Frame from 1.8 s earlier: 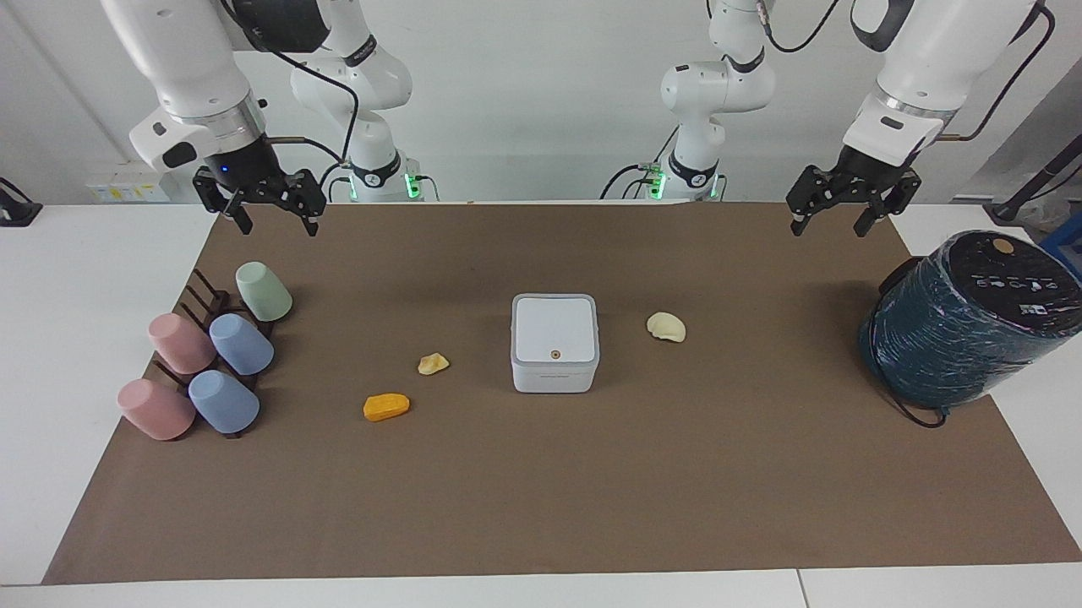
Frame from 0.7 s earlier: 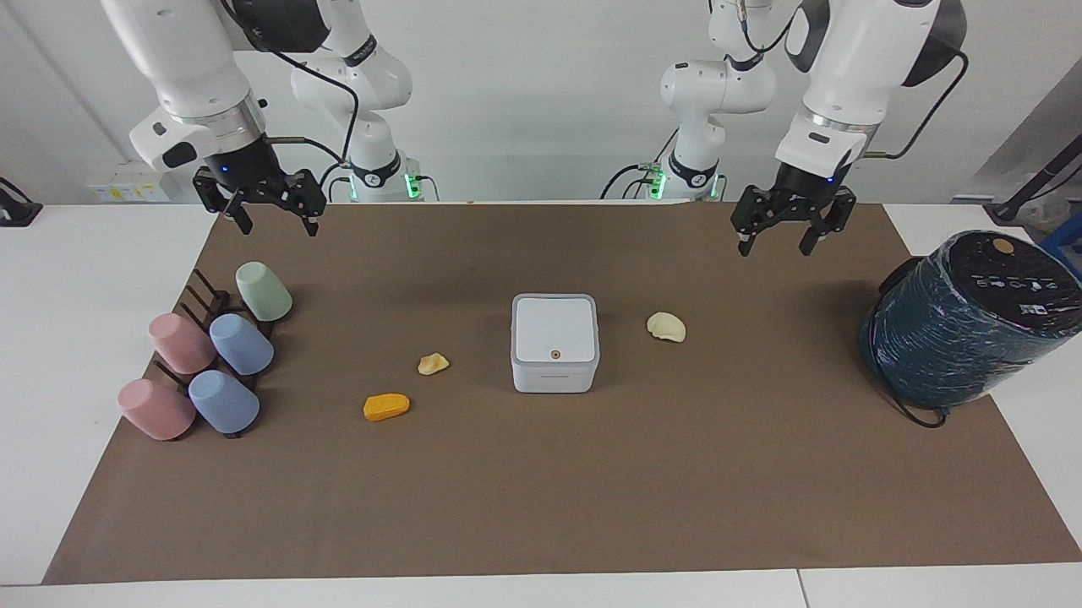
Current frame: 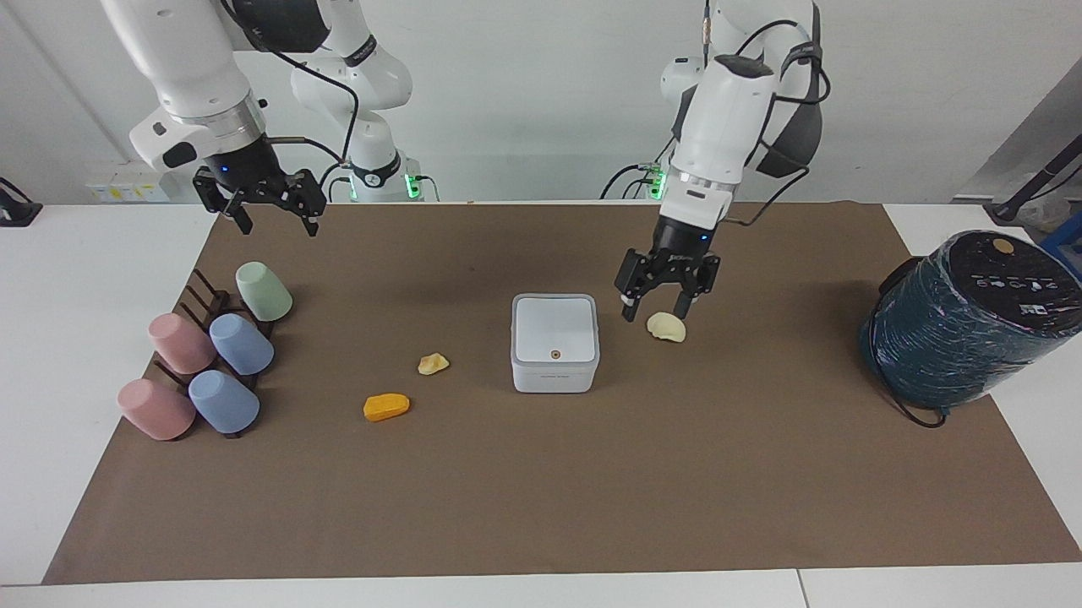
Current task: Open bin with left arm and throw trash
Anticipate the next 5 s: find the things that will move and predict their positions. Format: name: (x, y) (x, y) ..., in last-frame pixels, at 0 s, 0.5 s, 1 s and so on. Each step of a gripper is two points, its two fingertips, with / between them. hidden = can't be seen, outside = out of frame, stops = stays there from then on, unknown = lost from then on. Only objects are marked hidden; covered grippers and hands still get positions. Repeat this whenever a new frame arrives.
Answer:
small pale yellow scrap: (433, 363) (433, 363) (433, 363) (433, 363) (433, 363) (433, 363) (434, 362) (437, 351) (491, 333) (524, 338) (529, 344)
robot's left gripper: (633, 318)/(681, 315) (597, 346)/(620, 345) (570, 355)/(583, 355) (557, 364)/(570, 364) (555, 362)/(561, 362) (579, 356)/(585, 356) (634, 349)/(644, 347) (640, 337)/(683, 328) (643, 319)/(685, 310) (649, 322)/(688, 313) (659, 329)/(688, 322)
robot's right gripper: (250, 229)/(311, 231) (253, 226)/(314, 228) (260, 243)/(320, 245) (339, 300)/(391, 302) (384, 360)/(432, 360) (416, 363)/(459, 364) (431, 366)/(446, 366) (436, 351)/(440, 351) (497, 330)/(501, 330) (534, 325)/(546, 326) (508, 322)/(553, 327)

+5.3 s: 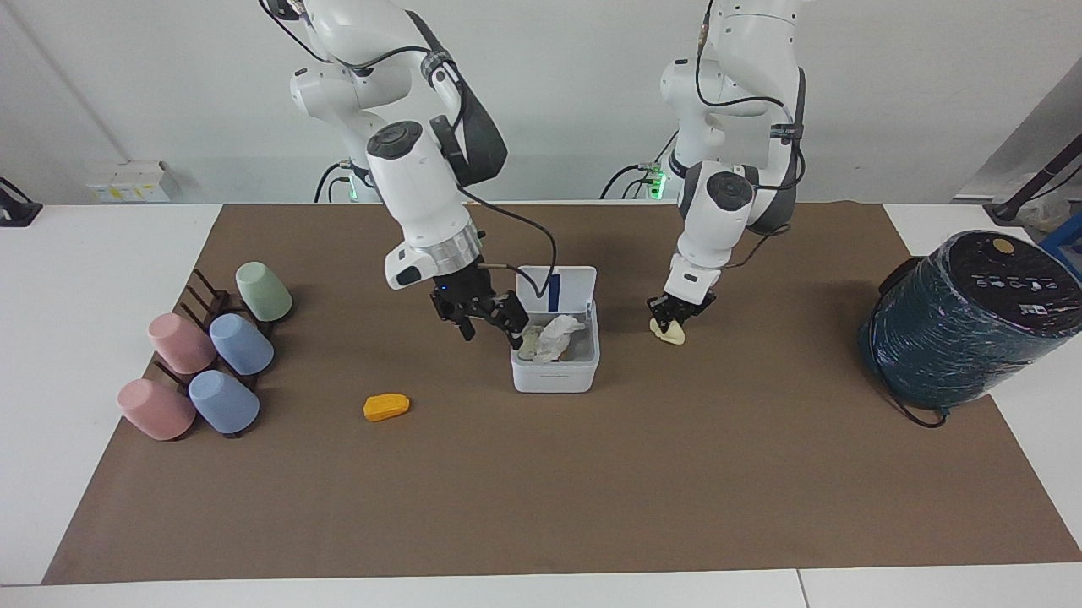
cream oval scrap: (668, 329) (661, 337) (630, 340) (563, 344) (575, 351) stops
orange scrap: (386, 405) (386, 405) (386, 405) (386, 405) (386, 404) (472, 368) (522, 343) (554, 352) stops
robot's left gripper: (663, 332)/(677, 328) (670, 340)/(675, 338) (641, 343)/(645, 341) (555, 339)/(582, 333) (585, 341)/(626, 328) (708, 331)/(754, 319) (810, 243)/(865, 239) (808, 229)/(866, 226) stops
robot's right gripper: (473, 338)/(517, 346) (393, 370)/(428, 389) (367, 386)/(393, 418) (374, 399)/(396, 428) (378, 404)/(389, 417) (466, 367)/(479, 377) (522, 342)/(535, 351) (529, 322)/(556, 340) (510, 323)/(545, 344) (399, 298)/(447, 314) (309, 253)/(364, 261)

